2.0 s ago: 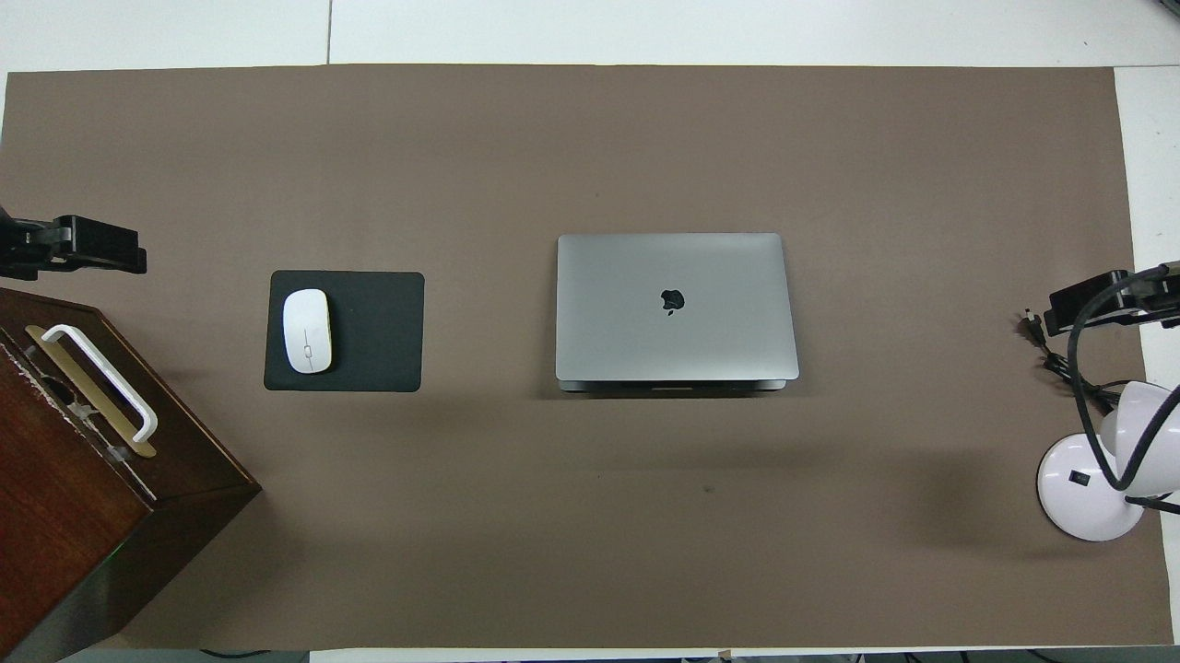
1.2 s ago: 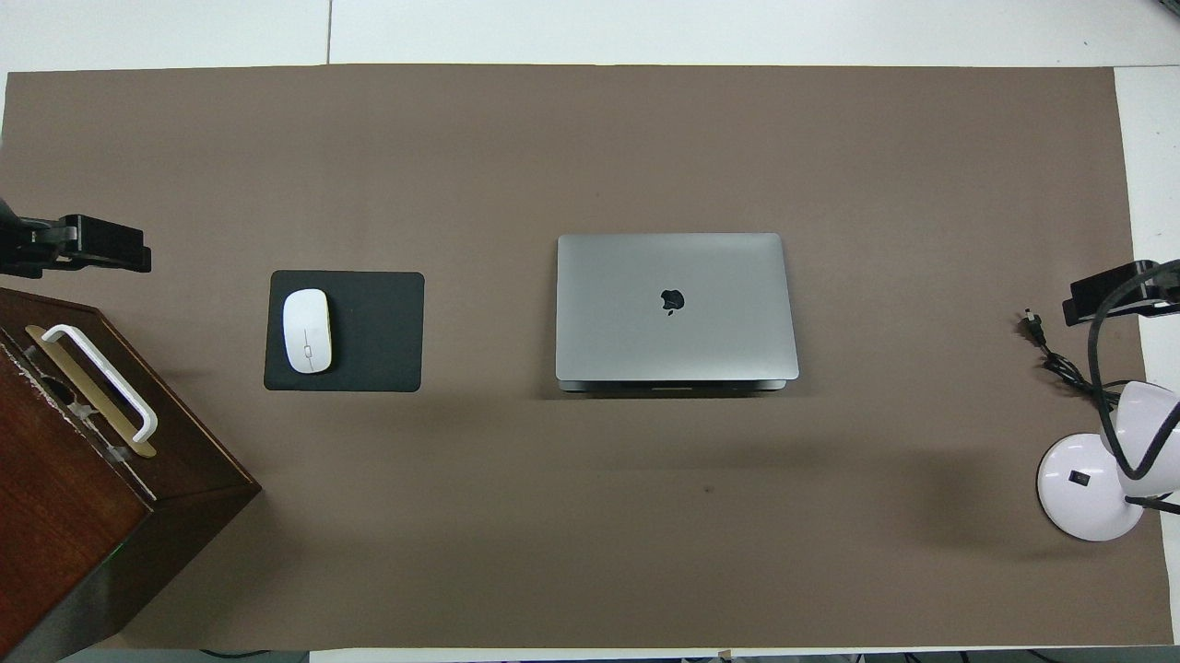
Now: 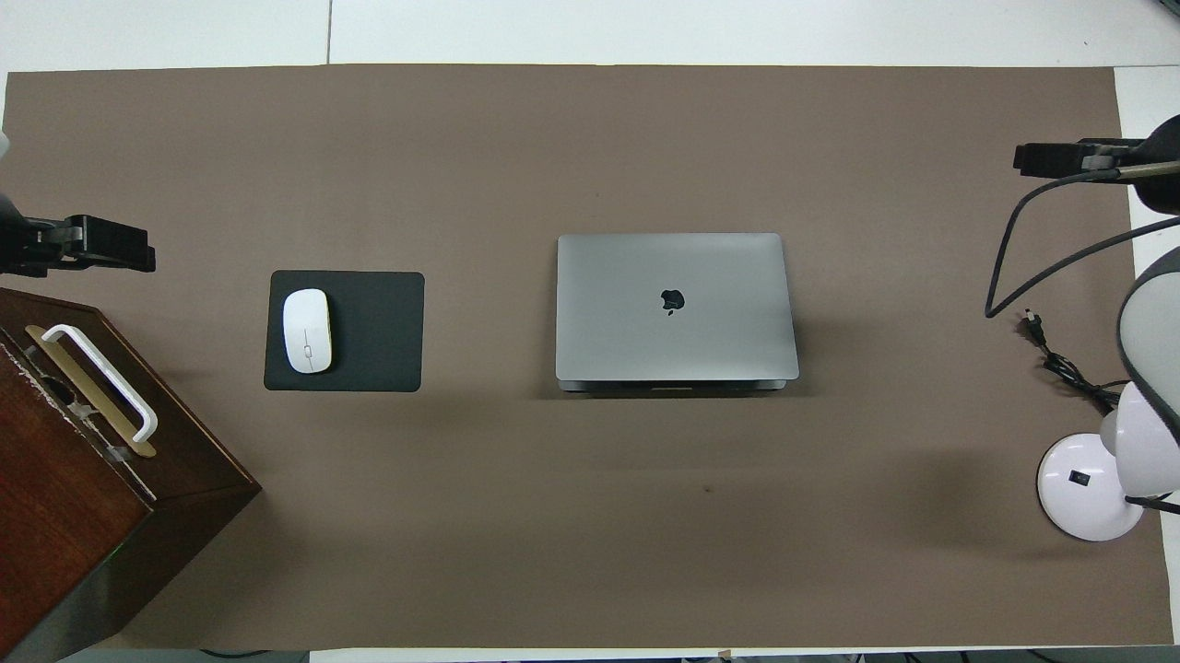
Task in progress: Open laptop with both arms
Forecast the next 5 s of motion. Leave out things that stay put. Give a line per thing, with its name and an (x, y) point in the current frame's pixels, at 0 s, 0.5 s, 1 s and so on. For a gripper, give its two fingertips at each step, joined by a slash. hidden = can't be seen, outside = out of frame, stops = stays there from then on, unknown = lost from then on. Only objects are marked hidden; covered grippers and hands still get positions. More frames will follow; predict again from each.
robot's left gripper: (142, 257)/(40, 264) (145, 257)/(44, 263) (118, 261)/(98, 262) (192, 273)/(191, 273) (298, 328)/(298, 327) (348, 363)/(348, 363) (401, 373)/(401, 372) (467, 374)/(466, 374) (508, 387)/(507, 386) (531, 396)/(530, 396) (563, 391)/(562, 391)
robot's right gripper: (1115, 154)/(1024, 154) (990, 201)/(937, 174) (839, 266)/(805, 224) (774, 341)/(746, 289) (781, 414)/(752, 364) (780, 426)/(750, 378) (776, 419)/(746, 372) (770, 399)/(740, 351) stops

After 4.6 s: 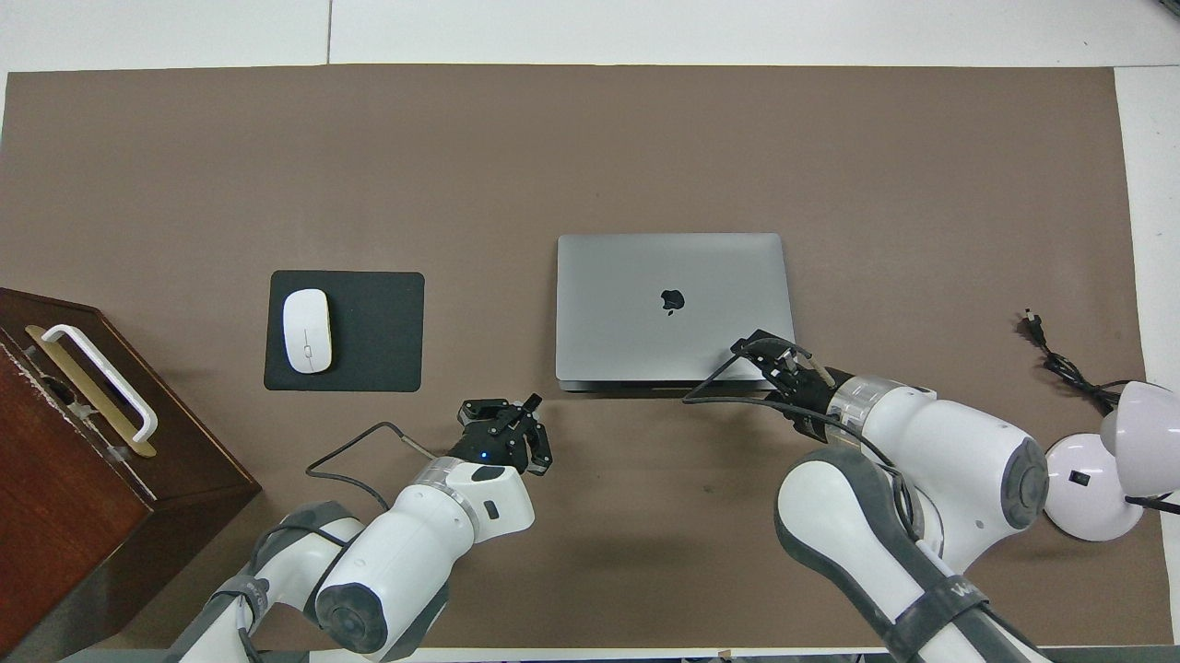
silver laptop: (675, 311) (675, 311) (675, 311) (675, 311) (675, 311) (675, 311) (675, 309) (675, 292) (676, 276) stops
robot's left gripper: (536, 397)/(536, 397) (564, 390)/(563, 389) (571, 382)/(571, 381) stops
robot's right gripper: (768, 394)/(738, 347) (769, 391)/(739, 344) (768, 384)/(738, 337) (768, 377)/(738, 329) (765, 365)/(735, 317) (755, 312)/(728, 261) (742, 257)/(715, 202) (740, 205)/(715, 147) (734, 186)/(709, 127) (719, 174)/(694, 115) (658, 164)/(633, 93)

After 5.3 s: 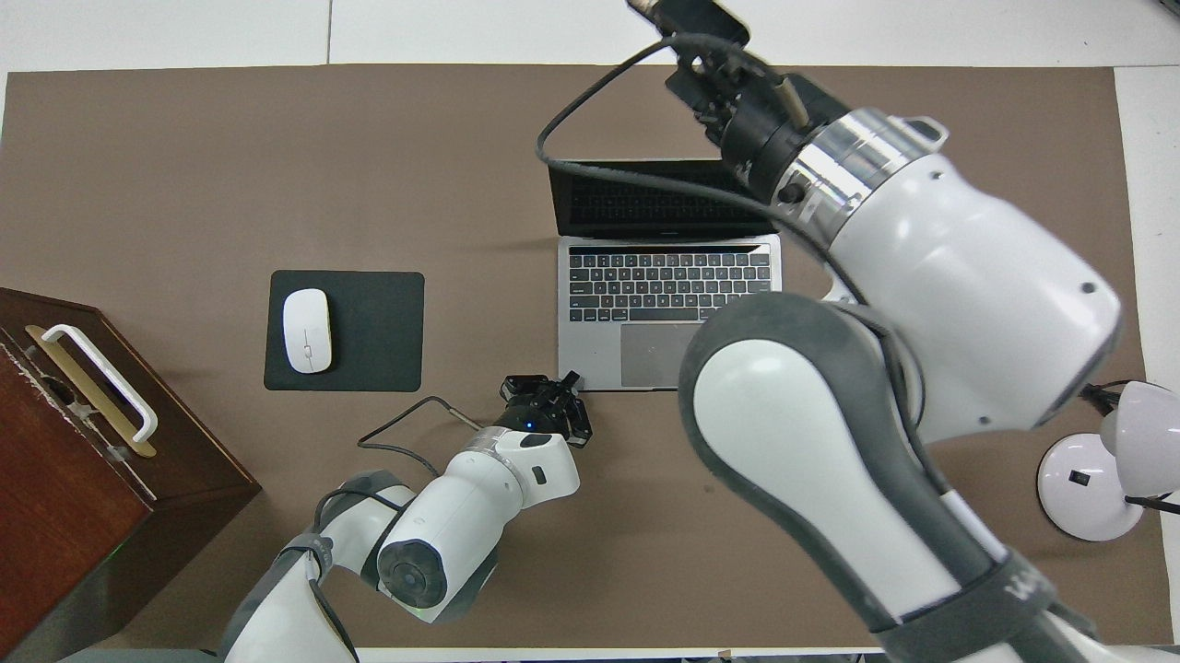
robot's left gripper: (574, 374)/(574, 374) (572, 361)/(572, 361) (556, 357)/(555, 356) (516, 349)/(515, 349) (441, 324)/(440, 323) (340, 319)/(340, 318) (237, 321)/(194, 311) (163, 310)/(67, 307) (105, 281)/outside (129, 279)/(27, 282) (145, 285)/(45, 287)
robot's right gripper: (679, 68)/outside outside outside outside/(1075, 257) (1089, 346)/(991, 340) (1097, 322)/(998, 315) (1135, 270)/(1028, 264) (1156, 253)/(1044, 247) (1171, 237)/(1059, 236) outside/(1068, 265) outside/(1080, 318)

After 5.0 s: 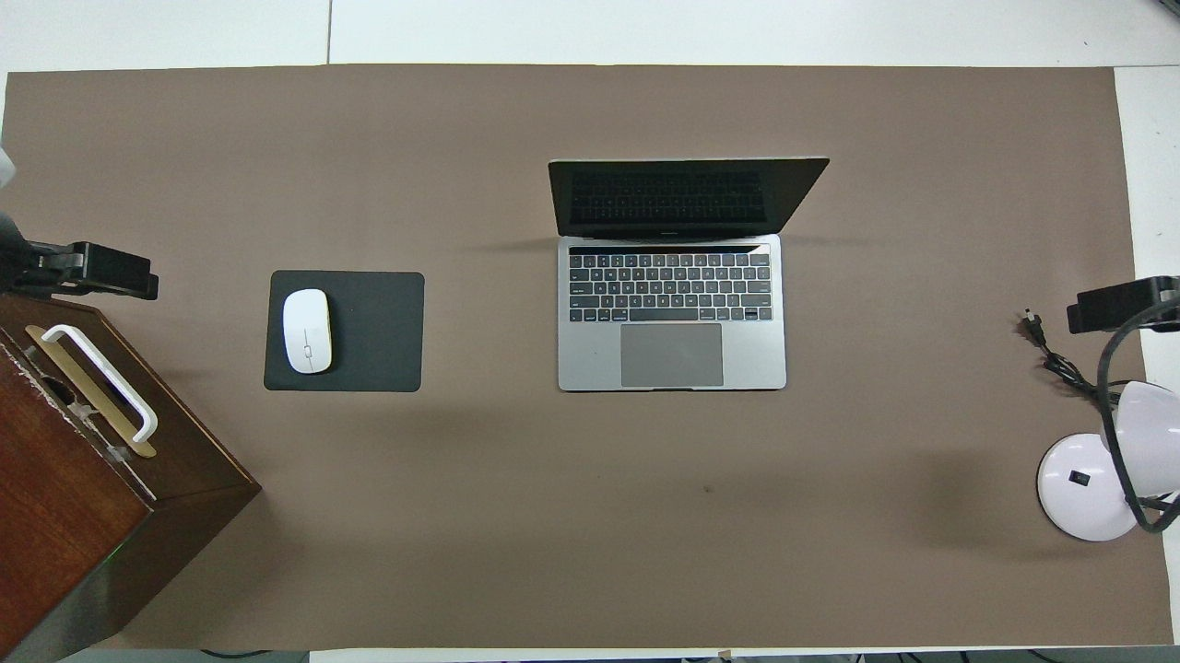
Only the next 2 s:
robot's right gripper: outside/(1080, 318) outside/(1079, 311) outside/(1075, 291) outside/(1072, 292) unknown

